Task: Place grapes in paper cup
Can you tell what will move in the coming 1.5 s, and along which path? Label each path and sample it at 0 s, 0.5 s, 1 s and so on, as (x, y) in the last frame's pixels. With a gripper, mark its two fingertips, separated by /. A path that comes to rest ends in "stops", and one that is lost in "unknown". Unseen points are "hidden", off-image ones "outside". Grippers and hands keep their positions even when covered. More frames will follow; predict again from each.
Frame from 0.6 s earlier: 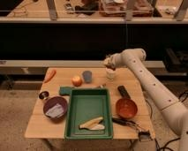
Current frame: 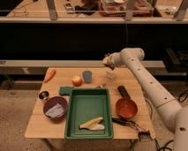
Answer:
robot's right gripper: (106, 64)/(105, 63) (109, 64)/(103, 62) (114, 66)/(101, 60) (114, 68)/(101, 60)

